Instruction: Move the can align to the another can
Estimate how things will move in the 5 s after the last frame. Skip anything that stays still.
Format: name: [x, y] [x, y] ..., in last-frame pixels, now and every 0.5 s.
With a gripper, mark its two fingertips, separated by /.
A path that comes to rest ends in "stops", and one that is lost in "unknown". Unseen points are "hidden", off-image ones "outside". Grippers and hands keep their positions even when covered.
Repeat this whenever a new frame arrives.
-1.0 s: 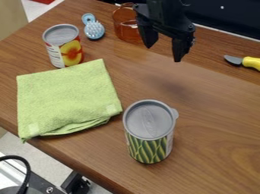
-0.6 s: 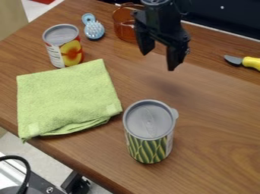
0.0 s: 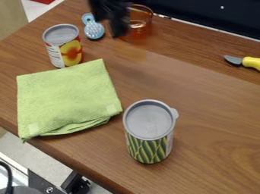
peach can: [63, 46] [64, 46] [65, 45] [67, 44] [69, 44] [74, 42] [86, 40] [98, 42] [115, 41] [132, 46] [145, 49]
black robot gripper: [97, 21]/[115, 36] [58, 11]/[69, 25] [50, 20]/[60, 35] [42, 29]/[51, 45] [39, 35]/[48, 52] [47, 35]/[55, 52] [61, 32]/[68, 49] [73, 34]/[80, 50] [90, 30]/[100, 47] [104, 35]/[113, 55] [116, 38]/[126, 60]

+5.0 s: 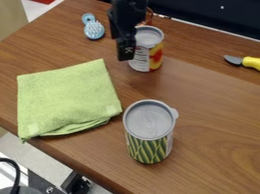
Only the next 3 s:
peach can: [145, 49] [157, 50] [170, 54] [185, 59] [201, 65] [215, 70] [217, 70]
black robot gripper: [116, 38]/[126, 60] [129, 38]/[140, 60] [143, 44]/[153, 65] [157, 48]/[168, 70] [172, 55]/[183, 76] [183, 61]/[195, 82] [181, 56]/[195, 75]

